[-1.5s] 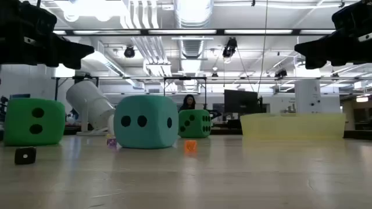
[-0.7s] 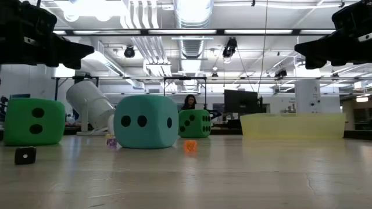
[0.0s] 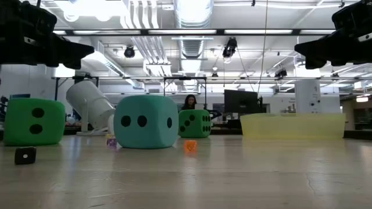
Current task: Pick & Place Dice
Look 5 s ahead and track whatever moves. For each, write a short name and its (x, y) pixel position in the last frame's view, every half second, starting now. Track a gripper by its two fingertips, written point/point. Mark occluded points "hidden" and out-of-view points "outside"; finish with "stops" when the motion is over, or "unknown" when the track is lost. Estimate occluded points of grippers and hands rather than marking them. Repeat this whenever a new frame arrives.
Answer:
robot's left gripper: (93, 51)/(93, 51) (93, 51)/(93, 51) (93, 51)/(93, 51) (93, 51)/(93, 51) (93, 51)/(93, 51) (93, 51)/(93, 51) (94, 49)/(94, 49) (94, 41)/(93, 41) (94, 27)/(94, 27) (119, 43)/(119, 43) (143, 58)/(143, 58)

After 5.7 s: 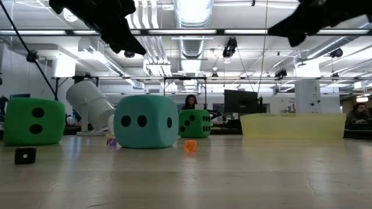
robot's right gripper: (265, 34)/(265, 34) (239, 39)/(239, 39) (236, 36)/(236, 36) (236, 35)/(236, 36) (237, 33)/(235, 38) (234, 31)/(232, 36) (222, 45)/(223, 51) (204, 58)/(208, 63) (189, 75)/(197, 81) (190, 101)/(199, 105) (189, 102)/(197, 104)

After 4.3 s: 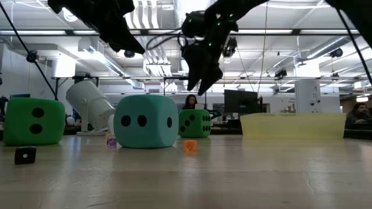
robot's right gripper: (190, 91)/(199, 97) (188, 100)/(196, 103) (189, 103)/(198, 105) (190, 103)/(197, 106) (190, 105)/(197, 108) (189, 106)/(197, 110) (188, 110)/(196, 114) (188, 111)/(197, 116) (188, 114)/(196, 119) stops

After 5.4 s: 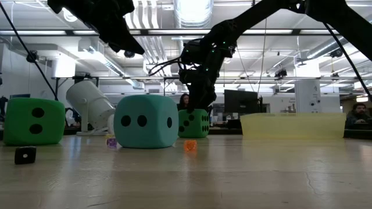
green foam die: (193, 123) (193, 123) (193, 123) (192, 121) (193, 109) (205, 77) (234, 64) (268, 79) (292, 96) (288, 106) (278, 115)
robot's right gripper: (189, 114)/(195, 118) (189, 114)/(195, 118) (188, 114)/(195, 118) (187, 110)/(194, 114) (189, 95)/(195, 101) (202, 60)/(208, 69) (230, 49)/(242, 56) (261, 71)/(278, 75) (281, 88)/(300, 90) (274, 96)/(292, 99) (267, 111)/(285, 112)

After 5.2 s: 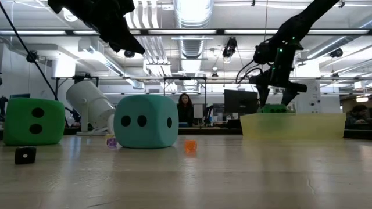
green foam die: (274, 118) (269, 120) (263, 122) (259, 123) stops
robot's right gripper: (261, 107)/(279, 110) (250, 107)/(268, 111) (249, 113)/(266, 117) (248, 113)/(265, 117) (248, 113)/(265, 117) (247, 113)/(264, 116) (247, 112)/(264, 116) (247, 113)/(263, 116) (246, 113)/(265, 117) (245, 111)/(265, 116) (245, 96)/(264, 102)

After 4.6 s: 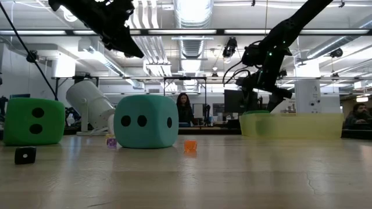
robot's left gripper: (143, 57)/(143, 57) (143, 57)/(143, 57) (143, 57)/(143, 57) (143, 57)/(143, 57) (144, 54)/(144, 54) (146, 27)/(146, 27) (143, 19)/(143, 19) (143, 35)/(143, 35) (140, 34)/(140, 34) (142, 33)/(142, 33) (132, 53)/(132, 53)
robot's right gripper: (245, 110)/(265, 114) (244, 90)/(262, 96) (240, 56)/(251, 67) (244, 34)/(241, 48) (251, 22)/(243, 40) (282, 4)/(260, 25) outside/(262, 15) outside/(263, 19) stops

